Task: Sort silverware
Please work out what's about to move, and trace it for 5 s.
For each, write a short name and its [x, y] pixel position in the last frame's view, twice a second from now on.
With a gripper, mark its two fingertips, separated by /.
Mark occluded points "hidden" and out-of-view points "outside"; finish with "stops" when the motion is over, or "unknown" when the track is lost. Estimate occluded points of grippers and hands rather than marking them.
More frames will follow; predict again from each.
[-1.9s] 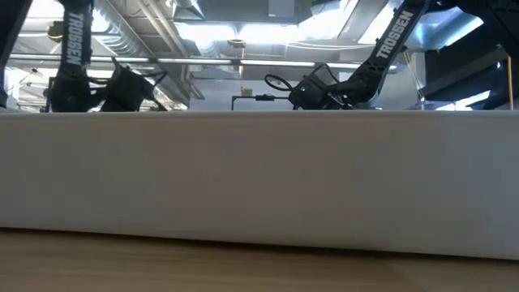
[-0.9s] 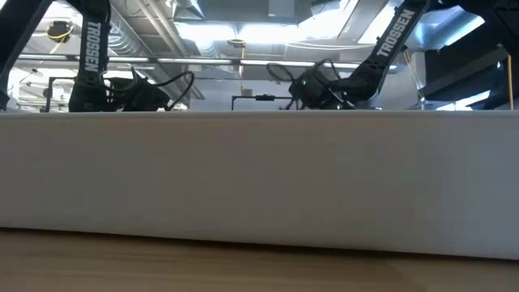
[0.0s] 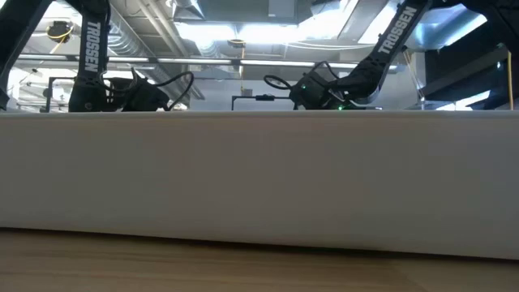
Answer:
robot's left gripper: [203, 176]/[207, 184] [206, 174]/[209, 181] [207, 179]/[209, 184] [206, 181]/[206, 186] [201, 186]/[200, 188] [193, 191]/[192, 192] [188, 196]/[188, 196] [188, 196]/[188, 195] [187, 197]/[186, 197] [188, 197]/[187, 196] [192, 191]/[190, 191]
robot's right gripper: [279, 181]/[279, 181] [282, 177]/[282, 177] [280, 177]/[280, 177] [278, 177]/[278, 177] [268, 167]/[268, 167] [265, 162]/[265, 162] [270, 163]/[271, 164] [272, 172]/[270, 171] [276, 181]/[273, 181] [283, 186]/[281, 186] [286, 189]/[284, 188]

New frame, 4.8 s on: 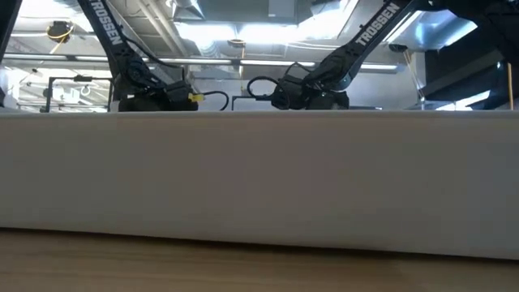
robot's left gripper: [189, 195]/[188, 194] [193, 193]/[191, 192] [196, 189]/[193, 190] [196, 189]/[194, 190] [189, 201]/[187, 202] [190, 193]/[188, 193] [188, 191]/[187, 191] [186, 187]/[184, 187] stops
robot's right gripper: [285, 188]/[283, 187] [286, 190]/[286, 189] [286, 190]/[286, 190] [286, 190]/[286, 190] [286, 190]/[286, 190] [284, 187]/[284, 187] [257, 152]/[257, 152] [274, 161]/[274, 161] [275, 149]/[262, 149] [265, 165]/[254, 155] [258, 174]/[249, 162]

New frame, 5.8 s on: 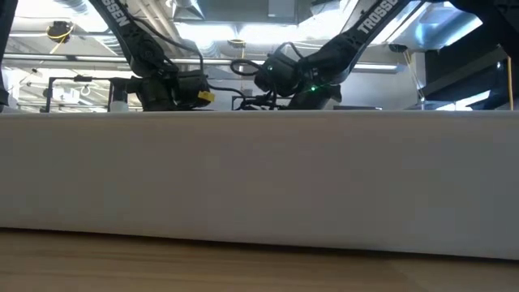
robot's left gripper: [182, 186]/[181, 185] [182, 186]/[181, 184] [182, 186]/[180, 184] [182, 185]/[180, 183] [181, 187]/[180, 185] [190, 179]/[188, 178] [195, 181]/[189, 182] [193, 189]/[188, 191] [190, 190]/[188, 191] [184, 192]/[183, 192] [181, 187]/[181, 187]
robot's right gripper: [261, 188]/[254, 177] [261, 190]/[256, 181] [263, 194]/[261, 190] [265, 194]/[265, 194] [262, 176]/[262, 175] [262, 166]/[260, 168] [261, 164]/[261, 166] [261, 164]/[260, 166] [261, 164]/[260, 165] [262, 157]/[261, 161] [267, 155]/[264, 160]

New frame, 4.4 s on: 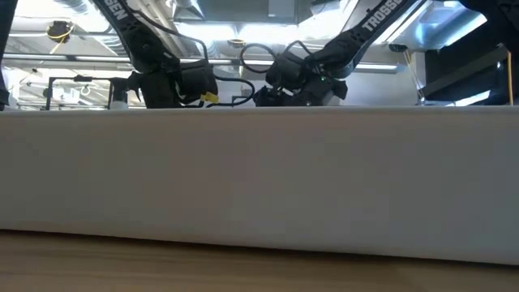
robot's left gripper: [185, 192]/[183, 193] [183, 187]/[182, 187] [181, 186]/[181, 185] [183, 185]/[182, 184] [180, 185]/[179, 184] [180, 184]/[180, 183] [180, 183]/[180, 182] stops
robot's right gripper: [261, 161]/[259, 164] [267, 155]/[264, 160] [268, 162]/[263, 160] [247, 176]/[242, 168] [243, 174]/[239, 167] [249, 148]/[246, 148] [273, 171]/[264, 166] [268, 175]/[259, 171] [267, 177]/[259, 173] [265, 178]/[256, 173] [256, 186]/[250, 180]

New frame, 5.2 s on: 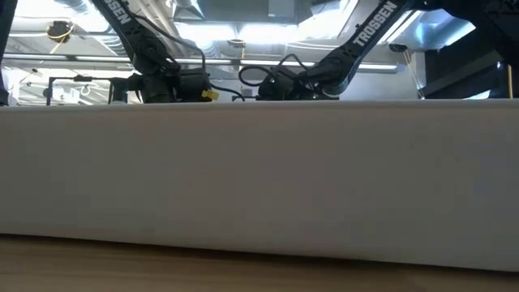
iridescent utensil: hidden hidden hidden hidden hidden hidden hidden hidden hidden [221, 23] [168, 51]
robot's left gripper: [182, 182]/[182, 179] [182, 181]/[182, 179] [188, 181]/[188, 179] [198, 180]/[198, 178] [201, 181]/[201, 179] [195, 190]/[194, 191] [191, 193]/[191, 193] [187, 189]/[187, 189] [193, 131]/[193, 131] [178, 37]/[178, 37] [65, 9]/[65, 9]
robot's right gripper: [255, 186]/[251, 182] [255, 185]/[255, 185] [256, 186]/[256, 186] [258, 188]/[258, 188] [258, 188]/[258, 188] [257, 187]/[257, 187] [255, 185]/[255, 185] [252, 157]/[251, 158] [278, 101]/[278, 104] [330, 60]/[328, 64] [349, 69]/[345, 73]

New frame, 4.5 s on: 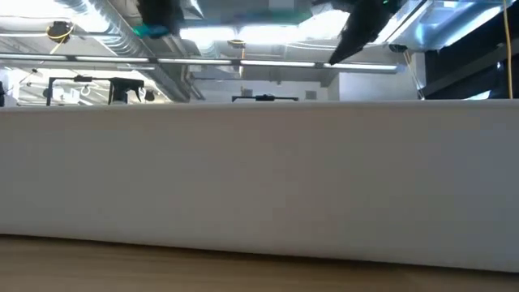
white tray: [259, 176] [259, 176] [259, 176] [259, 176] [259, 176] [259, 175] [259, 165] [259, 150] stops
iridescent utensil: [221, 23] [168, 51] [115, 80] [73, 103] hidden hidden hidden hidden hidden hidden hidden
robot's left gripper: [178, 37]/[178, 37] [65, 9]/[65, 9] outside outside outside outside outside outside [151, 14]/[150, 10] [218, 89]/[219, 87] [227, 146]/[228, 145]
robot's right gripper: [330, 60]/[328, 64] [349, 69]/[345, 73] [348, 75]/[344, 78] [348, 74]/[344, 78] [346, 74]/[342, 78] [341, 76]/[338, 81] [335, 79]/[332, 84] [313, 85]/[306, 94] [325, 122]/[323, 127] [319, 130]/[319, 133] [309, 144]/[309, 144]

